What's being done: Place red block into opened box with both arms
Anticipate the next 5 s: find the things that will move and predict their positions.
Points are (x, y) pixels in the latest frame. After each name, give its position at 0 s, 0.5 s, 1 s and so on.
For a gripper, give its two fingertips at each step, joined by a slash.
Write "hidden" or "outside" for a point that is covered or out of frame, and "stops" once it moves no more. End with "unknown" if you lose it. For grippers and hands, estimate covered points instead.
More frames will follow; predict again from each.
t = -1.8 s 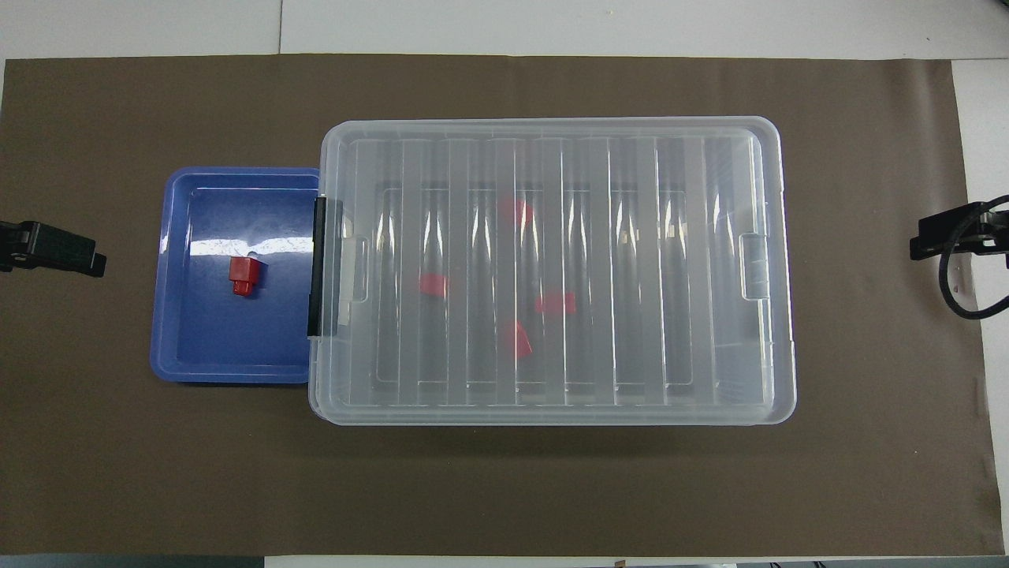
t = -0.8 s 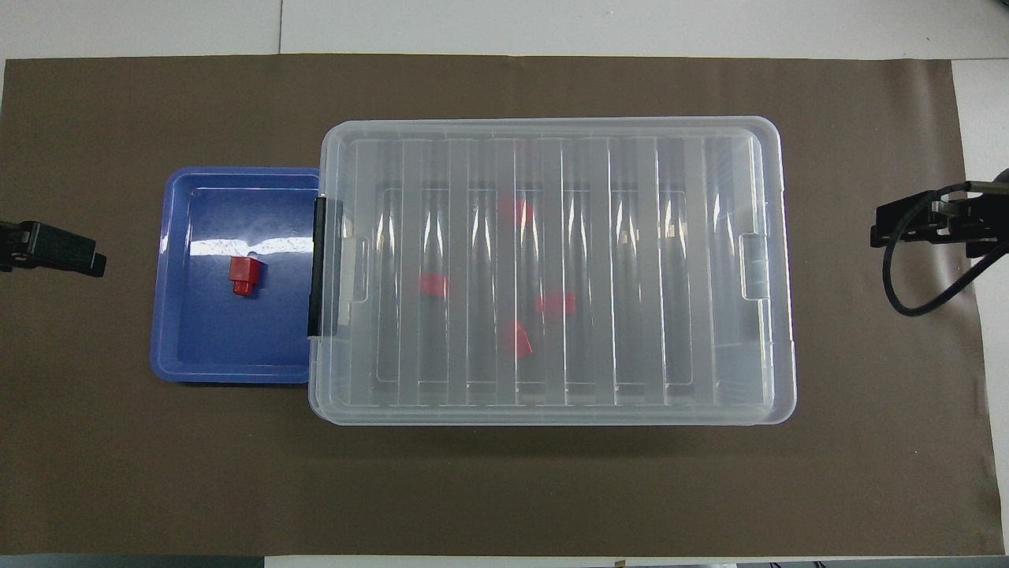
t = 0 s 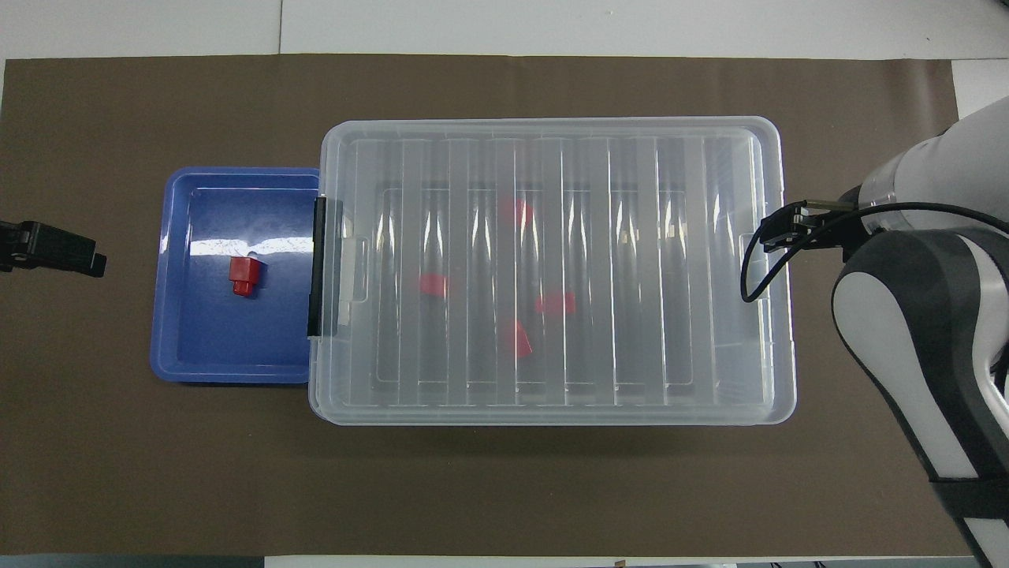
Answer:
red block: (244, 275) (244, 275) (244, 275) (244, 275) (244, 275) (244, 275) (244, 275) (245, 275) (225, 270) (190, 264) (279, 288)
clear ribbed plastic lid: (553, 270) (553, 270) (553, 270) (567, 270) (588, 270) (615, 270) (645, 271) (670, 273) (689, 274) (709, 276) (717, 277)
robot's left gripper: (90, 263)/(5, 259) (90, 263)/(5, 259) (90, 263)/(6, 260) (130, 263)/(52, 260) (202, 274)/(137, 269) (268, 273)/(213, 267) (274, 279)/(222, 273) (255, 270)/(234, 269) (240, 265)/(219, 264) (190, 260)/(165, 259) (323, 287)/(296, 286)
robot's right gripper: (844, 251)/(772, 242) (828, 258)/(760, 249) (830, 264)/(763, 258) (846, 260)/(780, 257) (863, 255)/(797, 254) (888, 252)/(824, 254) (920, 251)/(855, 256) (944, 253)/(879, 261) (966, 257)/(902, 267) (982, 260)/(919, 272) (988, 261)/(924, 274)

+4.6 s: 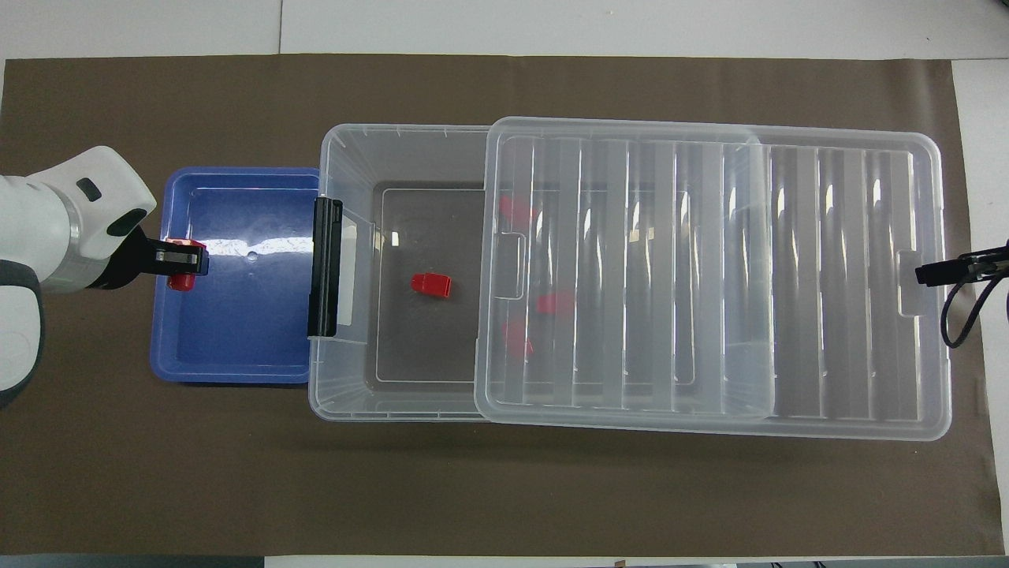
red block: (183, 263) (302, 294) (403, 319) (422, 324) (430, 329) stops
robot's left gripper: (201, 261)/(175, 259) (347, 297)/(320, 296) (411, 310)/(387, 310) (428, 319)/(407, 318) (444, 325)/(424, 325) (449, 316)/(394, 317) (415, 325)/(347, 329) (306, 287)/(234, 294) (197, 226)/(119, 230) (157, 230)/(75, 233) (158, 233)/(76, 236)
robot's right gripper: (986, 261)/(922, 273) (990, 262)/(926, 274) (993, 262)/(929, 275) (1000, 257)/(935, 270) outside/(946, 255) outside/(963, 240) outside outside (977, 261)/(976, 261) (953, 256)/(952, 256) (934, 251)/(934, 251)

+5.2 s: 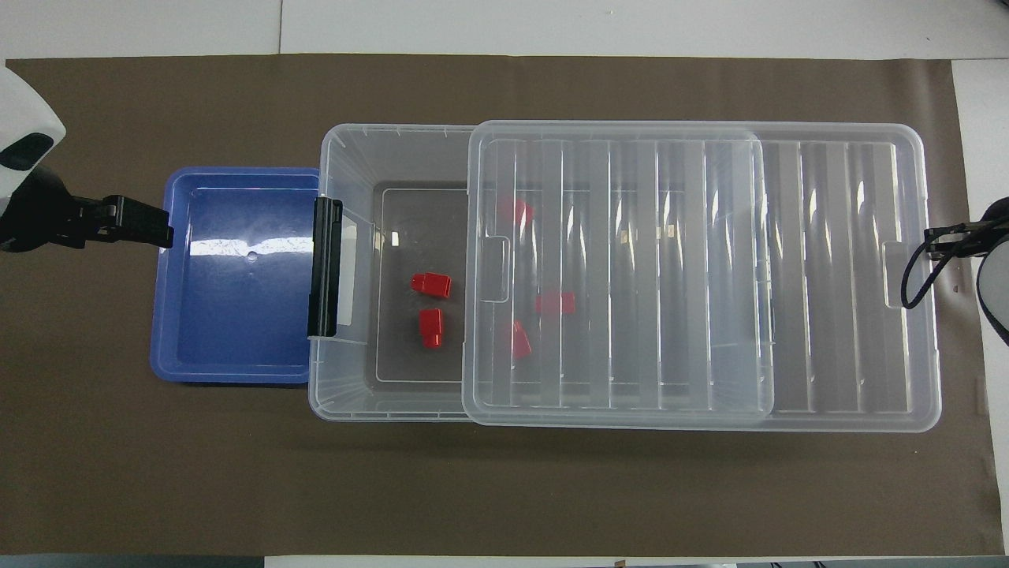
clear ribbed plastic lid: (698, 275) (681, 273) (661, 272) (634, 271) (597, 271) (582, 271) (567, 271) stops
robot's left gripper: (159, 233)/(77, 235) (152, 233)/(69, 236) (99, 240)/(15, 242) (99, 247)/(13, 246) stops
robot's right gripper: (931, 250)/(930, 250) (912, 248)/(912, 248) (895, 246)/(894, 246) (866, 244)/(865, 244) (827, 243)/(827, 243) (813, 245)/(813, 245) (798, 247)/(797, 246) (795, 248)/(794, 248) (799, 247)/(799, 247) (869, 251)/(865, 251) outside/(939, 260)

